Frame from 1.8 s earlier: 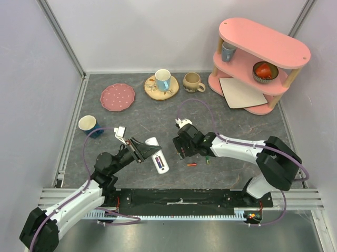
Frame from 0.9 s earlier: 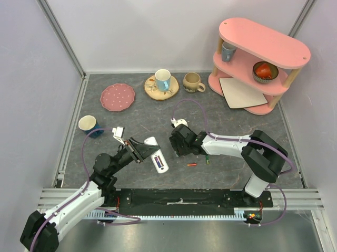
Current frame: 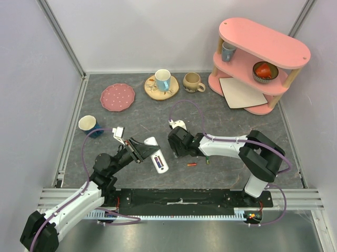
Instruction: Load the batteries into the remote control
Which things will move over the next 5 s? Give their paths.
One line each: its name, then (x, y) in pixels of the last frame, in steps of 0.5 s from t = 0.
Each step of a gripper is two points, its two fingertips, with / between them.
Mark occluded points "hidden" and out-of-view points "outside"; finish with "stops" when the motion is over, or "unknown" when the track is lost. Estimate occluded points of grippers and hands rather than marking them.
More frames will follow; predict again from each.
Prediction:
robot's right gripper: (177, 153)/(187, 149) (178, 154)/(186, 151) (185, 141)/(188, 139) (172, 146)/(184, 141) (166, 149)/(178, 145) (163, 148)/(175, 145) (164, 147)/(174, 144) (165, 146)/(174, 144) (171, 148)/(178, 145) (178, 135)/(184, 130) (178, 138)/(182, 131)

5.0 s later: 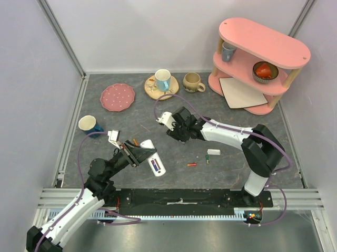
white remote control: (153, 157) (153, 157) (152, 157) (152, 157) (152, 157) (152, 158) (152, 158) (152, 158) (156, 157) (159, 154) (160, 151)
red-orange battery: hidden hidden hidden hidden (182, 137) (182, 137) (182, 137) (182, 137) hidden hidden (175, 146)
robot's left gripper: (156, 148)/(156, 149) (155, 148)/(155, 149) (155, 148)/(155, 149) (155, 148)/(155, 149) (155, 148)/(155, 149) (155, 148)/(155, 149) (155, 148)/(155, 149) (155, 148)/(155, 149) (157, 148)/(157, 148) (163, 146)/(163, 146) (162, 142)/(163, 141)
robot's right gripper: (179, 139)/(182, 132) (178, 139)/(181, 133) (179, 140)/(182, 134) (178, 141)/(183, 131) (175, 122)/(190, 120) (181, 131)/(190, 133) (180, 133)/(187, 134) (183, 134)/(186, 134) (188, 135)/(188, 135) (183, 129)/(183, 129) (172, 140)/(172, 140)

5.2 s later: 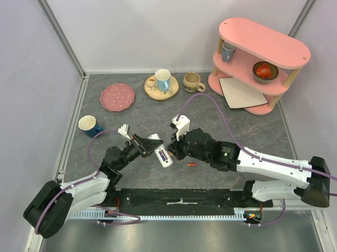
red-orange battery: (170, 153) (166, 154) (165, 154) (165, 154) (164, 155) (163, 155) hidden hidden (164, 152) stops
robot's right gripper: (167, 146)/(167, 146) (165, 143)/(165, 143) (162, 146)/(162, 146) (161, 149)/(161, 149) (162, 151)/(162, 151) (161, 152)/(163, 151) (159, 154)/(166, 149) (159, 145)/(174, 137) (164, 146)/(176, 145) (161, 146)/(171, 148) (160, 146)/(170, 149)

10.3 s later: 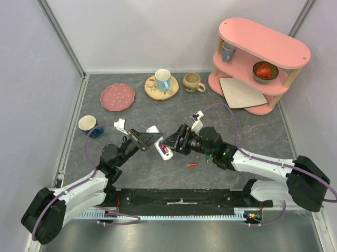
robot's right gripper: (160, 143)/(168, 147) (161, 144)/(168, 148) (162, 144)/(168, 147) (162, 146)/(170, 149) (162, 150)/(168, 151) (162, 149)/(170, 148) (188, 132)/(202, 132) (218, 143)/(223, 144) (220, 152)/(225, 153) (218, 151)/(222, 152) (219, 151)/(221, 151)

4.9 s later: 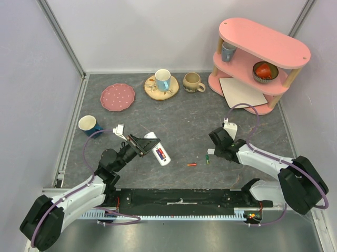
white remote control: (157, 149) (157, 149) (157, 149) (155, 150) (153, 151) (152, 152) stops
red-orange battery: (162, 153) (162, 153) (161, 154) (159, 155) (158, 156) (157, 157) stops
robot's left gripper: (159, 139)/(159, 139) (159, 140)/(159, 139) (158, 140)/(158, 139) (156, 141)/(156, 140) (154, 142)/(154, 142) (154, 143)/(154, 142) stops
robot's right gripper: (219, 151)/(221, 152) (220, 151)/(220, 151) (219, 144)/(219, 144) (216, 129)/(216, 129) (205, 131)/(205, 131) (209, 135)/(209, 135) (206, 136)/(206, 136) (217, 123)/(217, 123) (210, 130)/(210, 130) (209, 134)/(211, 131) (203, 140)/(209, 134)

